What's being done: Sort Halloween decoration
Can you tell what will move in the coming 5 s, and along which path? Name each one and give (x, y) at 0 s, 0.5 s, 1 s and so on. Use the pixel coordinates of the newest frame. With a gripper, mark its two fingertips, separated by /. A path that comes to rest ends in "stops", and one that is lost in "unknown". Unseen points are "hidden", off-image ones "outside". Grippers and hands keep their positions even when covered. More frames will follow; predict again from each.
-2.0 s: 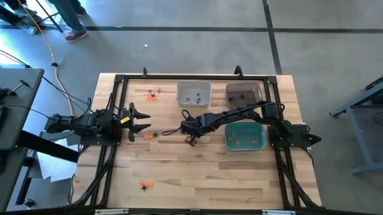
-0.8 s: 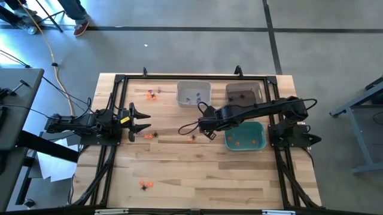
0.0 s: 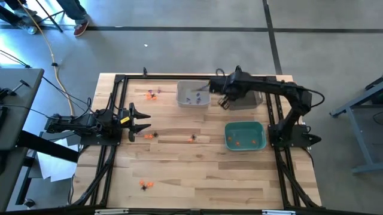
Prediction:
robot's right gripper: (234, 94)/(234, 94) (239, 85)/(239, 85) (236, 98)/(236, 98) (235, 97)/(236, 96) (237, 93)/(240, 91) (235, 103)/(238, 101) (210, 131)/(212, 128) (196, 143)/(198, 140) (193, 137)/(195, 134) stops

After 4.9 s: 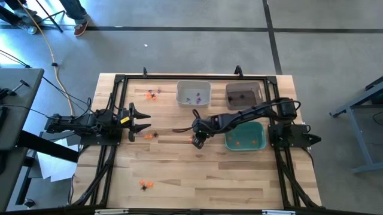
robot's right gripper: (196, 137)/(198, 134) (192, 138)/(194, 136) (193, 138)/(195, 136) (196, 136)/(196, 136) (192, 133)/(192, 133) (188, 134)/(190, 129) (188, 137)/(191, 132) (190, 136)/(192, 133) (192, 135)/(192, 135) (198, 131)/(198, 131) (217, 110)/(217, 110)

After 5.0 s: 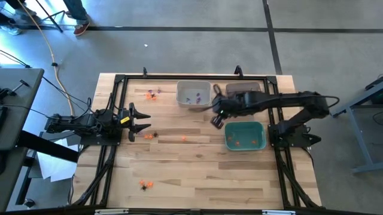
robot's right gripper: (217, 110)/(217, 110) (240, 85)/(240, 85) (242, 85)/(242, 85) (242, 100)/(242, 100) (241, 100)/(241, 100) (239, 101)/(242, 99) (243, 98)/(246, 95) (219, 96)/(222, 93) (196, 119)/(198, 114) (182, 130)/(185, 127) (183, 136)/(186, 133)

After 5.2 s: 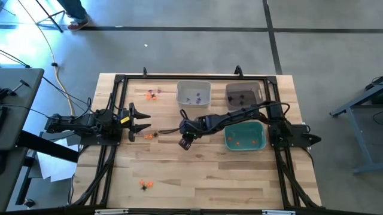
robot's right gripper: (183, 138)/(186, 135) (182, 142)/(184, 138) (181, 140)/(184, 137) (184, 137)/(185, 136) (184, 137)/(184, 136) (194, 129)/(194, 129) (207, 131)/(207, 131) (222, 128)/(222, 127) (244, 130)/(244, 130) (242, 133)/(242, 133) (239, 135)/(243, 134)

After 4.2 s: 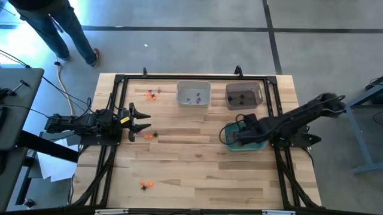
robot's right gripper: (244, 132)/(244, 132) (241, 133)/(242, 133) (240, 134)/(245, 133) (233, 130)/(237, 128) (217, 125)/(221, 122) (194, 124)/(197, 121) (189, 126)/(192, 123) (192, 138)/(194, 134) (190, 140)/(193, 135) (184, 136)/(187, 131) (193, 130)/(195, 125)

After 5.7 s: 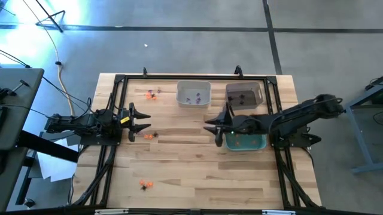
robot's left gripper: (151, 117)/(151, 124) (151, 117)/(151, 124) (151, 117)/(151, 124) (151, 117)/(151, 124) (151, 117)/(151, 124) (151, 117)/(151, 124) (151, 117)/(151, 124) (151, 117)/(151, 124) (149, 110)/(151, 117) (147, 106)/(150, 113) (143, 97)/(147, 101)
robot's right gripper: (203, 128)/(204, 123) (215, 124)/(216, 120) (221, 124)/(222, 118) (224, 111)/(228, 107) (223, 118)/(225, 113) (222, 125)/(224, 120) stops

